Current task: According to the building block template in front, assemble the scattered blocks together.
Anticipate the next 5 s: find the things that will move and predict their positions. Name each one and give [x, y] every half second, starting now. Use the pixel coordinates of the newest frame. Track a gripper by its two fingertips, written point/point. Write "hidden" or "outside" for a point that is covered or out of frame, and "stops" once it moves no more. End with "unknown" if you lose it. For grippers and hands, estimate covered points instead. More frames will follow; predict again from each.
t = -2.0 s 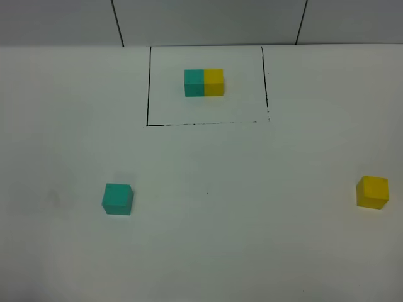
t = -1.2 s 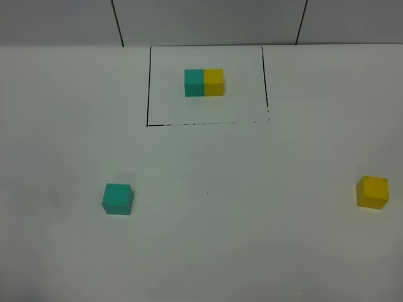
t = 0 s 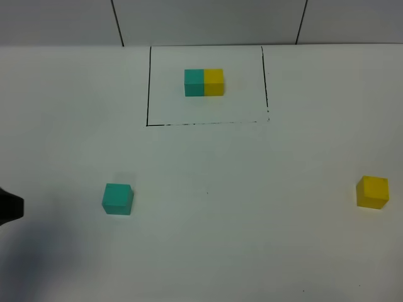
teal cube: [118, 199] [118, 199] [118, 199] [118, 199] [118, 199] [117, 198] [142, 184] [167, 169] [193, 155] [200, 153] [200, 156]
left gripper: [19, 214]/[0, 217] [79, 208]/[37, 208] [119, 205]/[67, 203] [134, 202]/[84, 200] [140, 206]/[93, 204] [130, 205]/[101, 201] [149, 194]/[131, 185] [168, 183]/[160, 168] [187, 172]/[190, 152] [195, 171]/[197, 149] [195, 175]/[198, 150]

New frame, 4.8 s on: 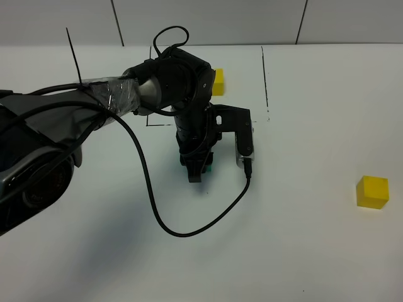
left gripper: [195, 174]/[198, 152] [195, 175]/[198, 146] [180, 153]/[186, 130] [132, 109]/[139, 85] [68, 112]/[72, 79] outside outside outside outside outside outside

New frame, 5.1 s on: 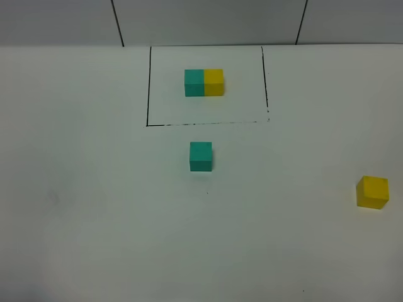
yellow cube: [372, 192] [372, 192] [372, 192] [372, 192] [372, 192] [372, 192] [372, 192] [373, 192] [371, 191] [354, 187] [308, 174]
right gripper: outside outside [394, 250]/[402, 255] [349, 192]/[401, 190] [354, 187]/[402, 186] [354, 194]/[402, 192] [351, 197]/[402, 195] [351, 198]/[399, 196] [357, 201]/[392, 200] [348, 203]/[366, 189] [311, 192]/[316, 168]

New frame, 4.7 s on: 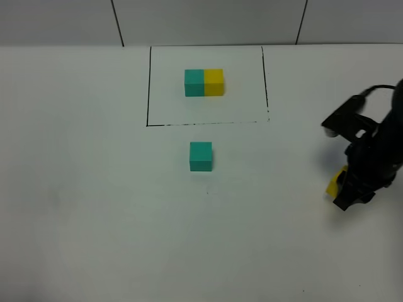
yellow cube: [341, 184] [281, 166] [245, 156] [236, 156] [227, 155] [225, 156] stops
right gripper: [339, 204]/[350, 179] [288, 183]/[289, 160] [257, 173]/[253, 150] [246, 173]/[243, 150] [236, 174]/[234, 150] [235, 175]/[232, 151] [234, 175]/[231, 152] [257, 160]/[251, 139] [284, 141]/[275, 124] [339, 123]/[326, 109] outside

